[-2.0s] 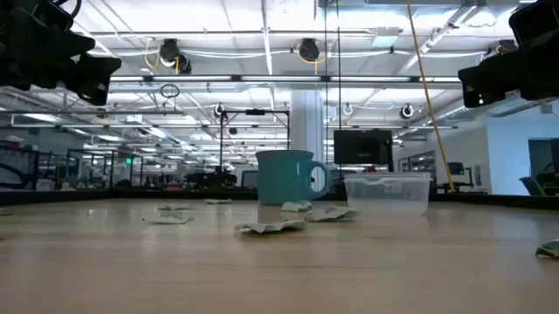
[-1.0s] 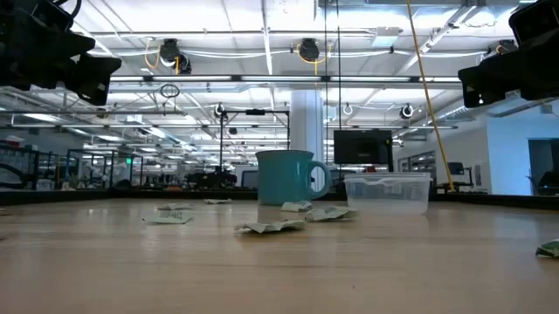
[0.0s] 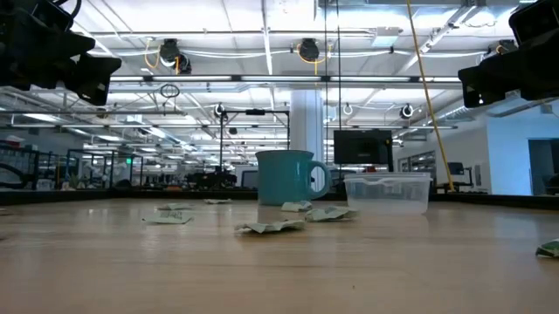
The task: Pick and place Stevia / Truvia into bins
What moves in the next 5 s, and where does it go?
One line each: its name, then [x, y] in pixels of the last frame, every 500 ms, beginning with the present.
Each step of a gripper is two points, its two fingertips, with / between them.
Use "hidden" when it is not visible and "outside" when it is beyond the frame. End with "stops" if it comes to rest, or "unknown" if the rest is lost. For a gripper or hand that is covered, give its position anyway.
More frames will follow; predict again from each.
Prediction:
robot's left gripper: [119, 63]/[93, 45] [119, 63]/[93, 45] [119, 63]/[93, 44] [120, 61]/[93, 44] [136, 38]/[124, 21] [141, 59]/[138, 45] [143, 91]/[139, 77] [139, 74]/[138, 71] [180, 106]/[182, 106] [192, 120]/[194, 120] [195, 116]/[199, 116]
robot's right gripper: [483, 74]/[463, 82] [483, 74]/[463, 82] [483, 74]/[463, 82] [483, 74]/[463, 82] [483, 74]/[463, 82] [482, 74]/[463, 80] [478, 20]/[460, 29] outside/[437, 1] [367, 67]/[361, 69] [424, 63]/[398, 77] outside/[498, 117]

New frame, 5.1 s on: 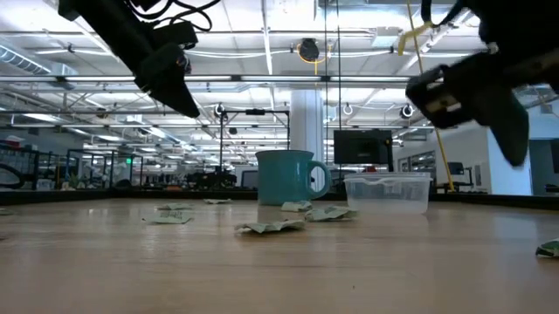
green and white sweetener packet: [550, 249] [534, 240] [519, 230] [508, 232] [508, 232] [508, 232] [505, 229] [411, 132] [394, 168] [377, 204] [377, 204]
robot's left gripper: [195, 116]/[199, 116] [195, 117]/[199, 116] [196, 116]/[200, 115] [201, 112]/[205, 110] [201, 112]/[205, 110] [201, 112]/[206, 110] [201, 112]/[206, 110] [203, 111]/[207, 109] [209, 105]/[213, 102] [209, 105]/[213, 103] [203, 134]/[209, 135]
robot's right gripper: outside/[510, 149] outside/[515, 236] [526, 217]/[494, 216] [416, 105]/[408, 108] [505, 182]/[454, 187] [526, 258]/[465, 242] [503, 257]/[485, 250] [392, 119]/[389, 118] [376, 164]/[374, 160] [343, 122]/[336, 122] [319, 96]/[314, 92]

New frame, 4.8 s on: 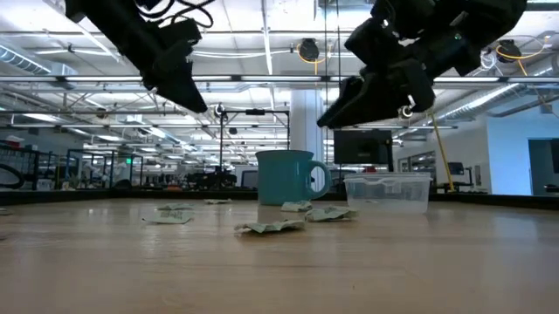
pale green sweetener packet: [218, 201] [218, 201] [224, 201] [229, 201] [261, 193] [309, 180] [358, 167] [384, 187] [391, 204] stops
robot's left gripper: [202, 112]/[207, 111] [212, 176]/[220, 178] [216, 207]/[225, 209] [221, 206]/[223, 206] [246, 171]/[246, 171] [318, 123]/[320, 121] [373, 156]/[375, 154] [370, 161]/[379, 158] [317, 113]/[322, 105] [213, 38]/[214, 33] [178, 44]/[178, 41]
robot's right gripper: [333, 118]/[325, 117] [312, 84]/[313, 79] [312, 85]/[313, 78] [312, 85]/[313, 79] [314, 91]/[315, 85] [362, 57]/[362, 54] [393, 50]/[391, 52] [394, 48]/[391, 50] [385, 34]/[379, 39] [337, 89]/[328, 89] [318, 171]/[307, 164]

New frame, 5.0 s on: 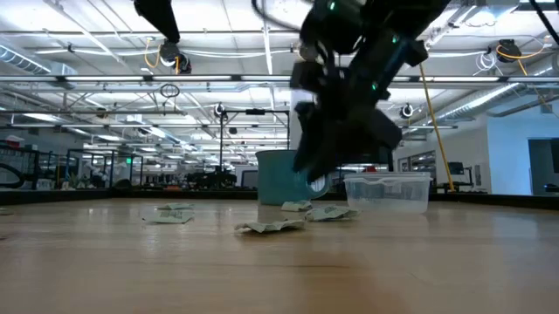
pale green sweetener packet: [297, 207] [297, 207] [297, 204] [316, 203] [339, 202] [363, 201] [368, 201] stops
pale green sweetener packet: [175, 207] [175, 207] [175, 207] [175, 207] [175, 207] [175, 207] [175, 207] [175, 207] [178, 206] [193, 206] [214, 208]
robot's left gripper: [178, 44]/[178, 41] [178, 44]/[178, 41] [178, 44]/[178, 41] [178, 44]/[178, 41] [178, 44]/[178, 41] [178, 44]/[179, 41] [150, 70]/[149, 67] [170, 176]/[171, 174] [172, 210]/[178, 212] [179, 211]/[183, 212] [221, 166]/[221, 166]
robot's right gripper: [318, 171]/[307, 164] [318, 196]/[304, 190] [320, 202]/[310, 198] [311, 166]/[311, 166] [405, 150]/[403, 149] [391, 156]/[383, 151] [333, 81]/[332, 80] [325, 71]/[324, 65] [322, 63]/[322, 57] stops

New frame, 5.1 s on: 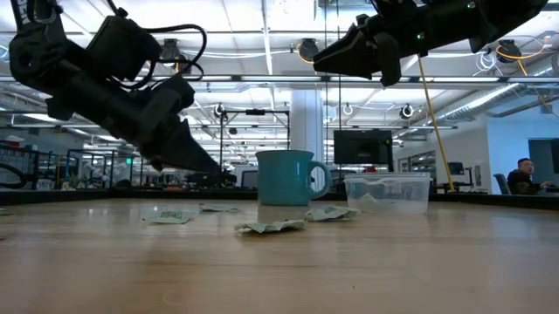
pale green sweetener packet: [218, 208] [218, 208] [219, 208] [224, 193] [287, 146] [387, 177] [406, 203] stops
robot's left gripper: [219, 170]/[219, 170] [207, 200]/[209, 197] [214, 224]/[218, 226] [216, 209]/[216, 209] [306, 123]/[307, 122] [385, 167]/[389, 166] [344, 121]/[349, 118] [231, 48]/[230, 41] [115, 80]/[107, 73] outside outside
robot's right gripper: [322, 65]/[322, 59] [322, 65]/[322, 59] [322, 64]/[322, 58] [322, 65]/[322, 59] [331, 57]/[333, 50] [376, 50]/[377, 46] [379, 60]/[380, 54] [363, 22]/[360, 23] [345, 32]/[343, 30] stops

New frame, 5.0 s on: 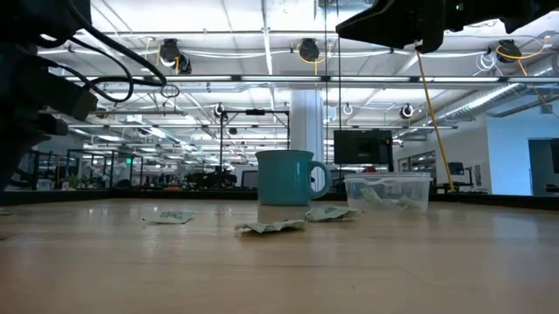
pale green sweetener packet: [4, 212] hidden [1, 211] [60, 203] [105, 197] [152, 186] [254, 142] [346, 151] [374, 184] hidden hidden
robot's left gripper: outside outside outside [48, 195]/[36, 195] [104, 189]/[96, 189] [127, 184]/[126, 184] [260, 112]/[260, 112] [357, 140]/[357, 140] [365, 161]/[369, 163] [283, 76]/[282, 75] [207, 8]/[205, 4]
robot's right gripper: [345, 33]/[343, 30] [345, 33]/[343, 30] [345, 33]/[343, 30] [344, 29]/[342, 26] [344, 30]/[342, 27] [344, 30]/[342, 27] [351, 44]/[353, 38] [378, 56]/[381, 50] [381, 59]/[384, 53] [365, 33]/[361, 34] [315, 96]/[307, 99]

